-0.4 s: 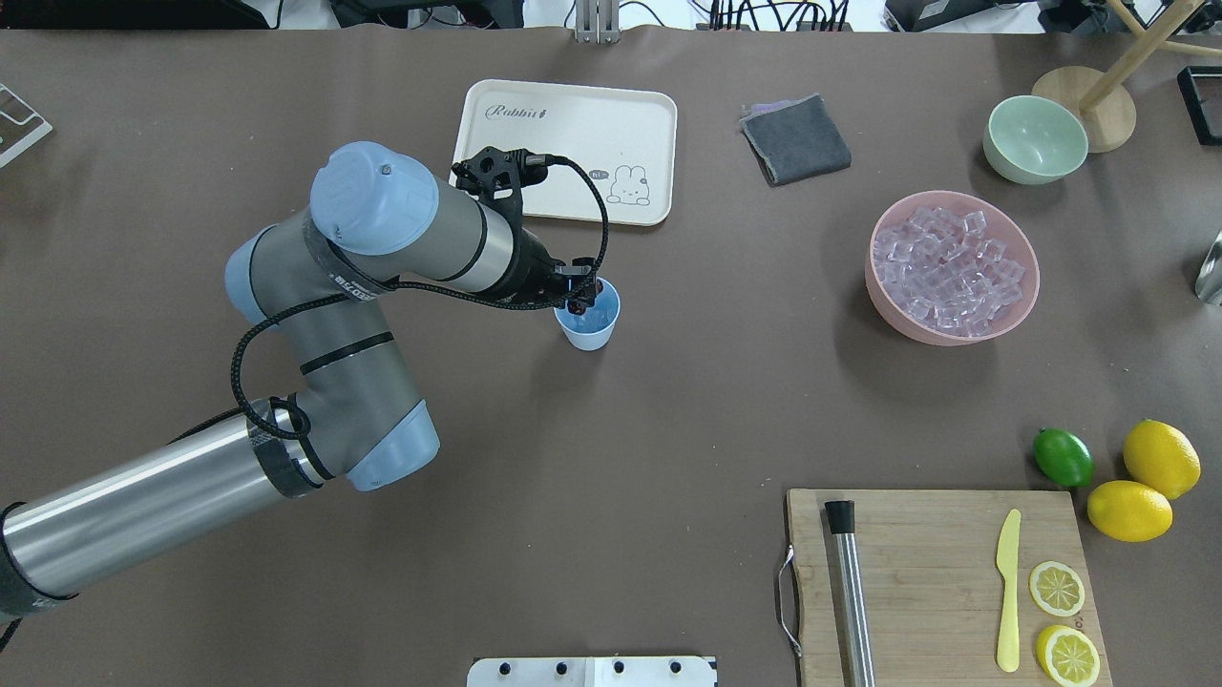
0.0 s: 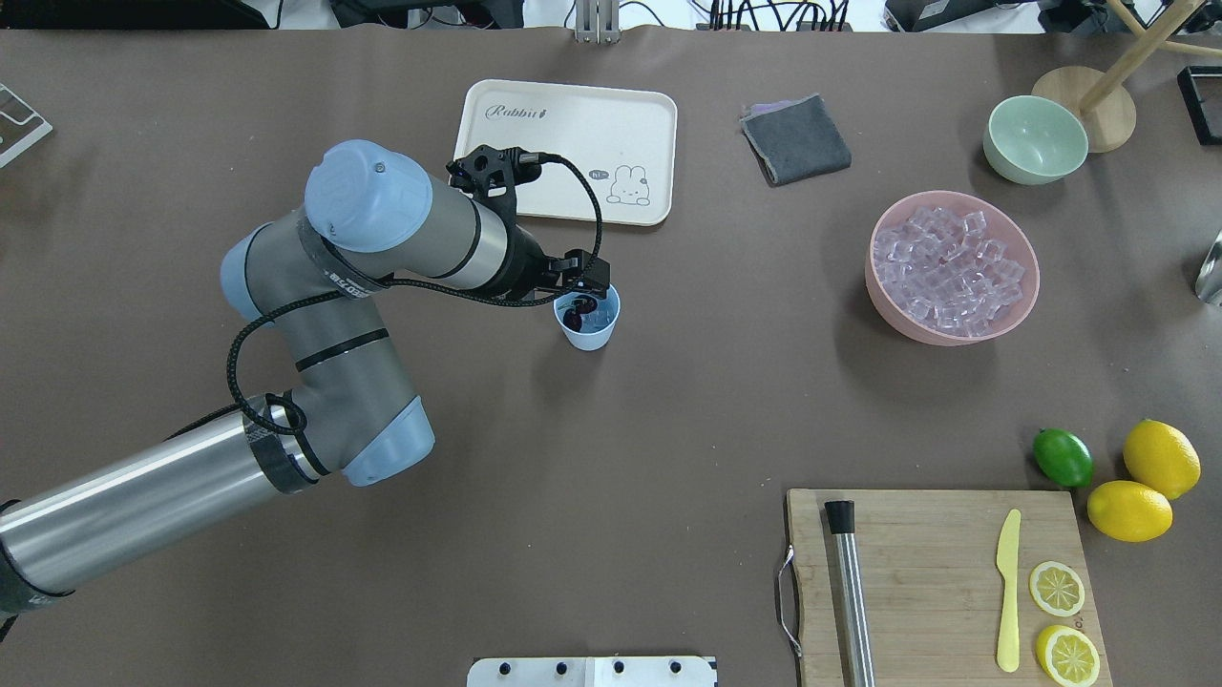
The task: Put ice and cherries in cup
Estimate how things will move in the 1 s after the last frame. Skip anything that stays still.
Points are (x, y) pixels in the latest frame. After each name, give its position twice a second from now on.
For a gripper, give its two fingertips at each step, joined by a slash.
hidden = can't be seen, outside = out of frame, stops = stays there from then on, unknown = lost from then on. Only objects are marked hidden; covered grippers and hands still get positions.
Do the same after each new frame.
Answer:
robot's left gripper: (533, 297)/(596, 291) (378, 241)/(441, 231) (13, 103)/(87, 106)

